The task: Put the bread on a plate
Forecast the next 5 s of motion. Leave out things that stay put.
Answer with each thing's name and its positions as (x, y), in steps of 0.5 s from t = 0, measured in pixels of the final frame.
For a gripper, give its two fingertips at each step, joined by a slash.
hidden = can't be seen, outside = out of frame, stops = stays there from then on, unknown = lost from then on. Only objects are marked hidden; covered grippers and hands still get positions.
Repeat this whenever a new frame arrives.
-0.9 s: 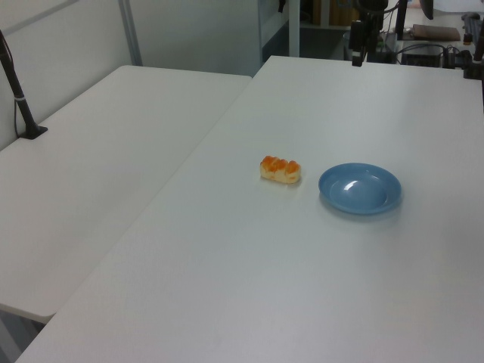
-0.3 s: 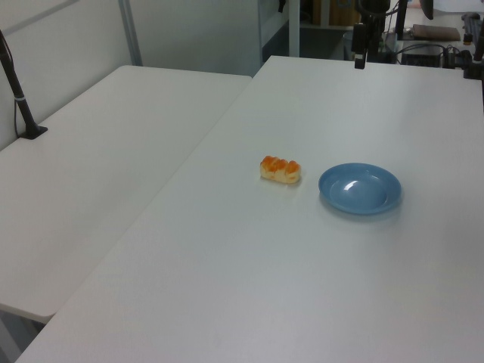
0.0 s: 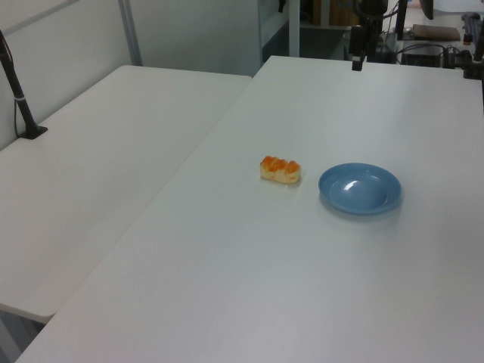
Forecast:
bread roll with orange top: (281, 169) (281, 169) (281, 169) (281, 169) (279, 169) (291, 160) (324, 155) (348, 170) (352, 178) (350, 181) (350, 181)
gripper: (370, 57)/(357, 70) (341, 80)/(329, 94) (303, 127)/(291, 144) (281, 153)/(268, 169) (278, 166)/(271, 177) (281, 156)/(274, 165) (320, 149)/(314, 159) (345, 166)/(341, 176) (347, 174)/(343, 185) (348, 167)/(341, 186) (346, 128)/(336, 146)

